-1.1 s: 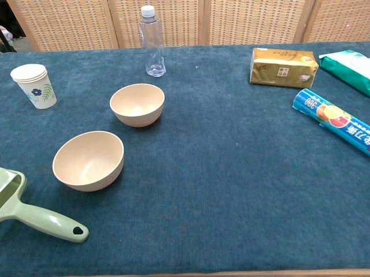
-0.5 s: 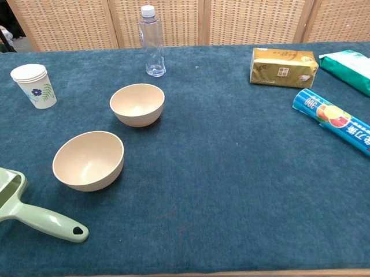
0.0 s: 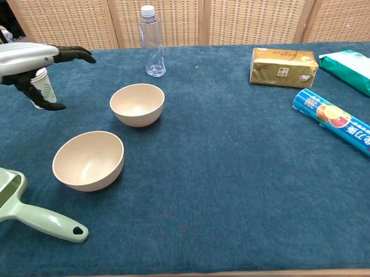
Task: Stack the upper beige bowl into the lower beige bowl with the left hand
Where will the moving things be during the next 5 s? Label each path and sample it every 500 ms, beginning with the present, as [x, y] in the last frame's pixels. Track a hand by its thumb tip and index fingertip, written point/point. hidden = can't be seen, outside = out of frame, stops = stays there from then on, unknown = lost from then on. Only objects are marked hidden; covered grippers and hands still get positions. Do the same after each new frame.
beige bowl: [137, 105] [137, 105] [137, 105] [131, 100] [118, 83] [84, 110] [68, 133] [73, 141] [77, 150] [79, 154] [84, 156]
left robot hand: [65, 107]/[95, 62] [103, 108]/[117, 93] [111, 115]/[120, 106] [110, 114]/[112, 110] [94, 94]/[95, 91] [50, 123]/[51, 120] [31, 151]/[33, 148] [38, 158]/[40, 155] [43, 166]/[44, 163] [44, 169]/[50, 164] [39, 168]/[66, 150]

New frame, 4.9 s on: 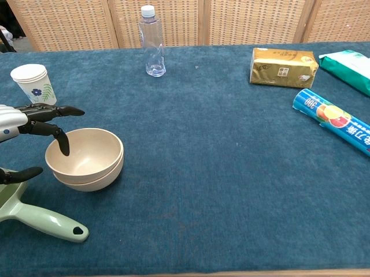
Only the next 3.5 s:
left robot hand: [42, 170]/[66, 155] [19, 167]/[60, 134] [0, 178]/[51, 132] [0, 190]/[52, 149] [0, 199]/[54, 161] [0, 202]/[57, 166] [0, 189]/[48, 147] [0, 167]/[32, 116]

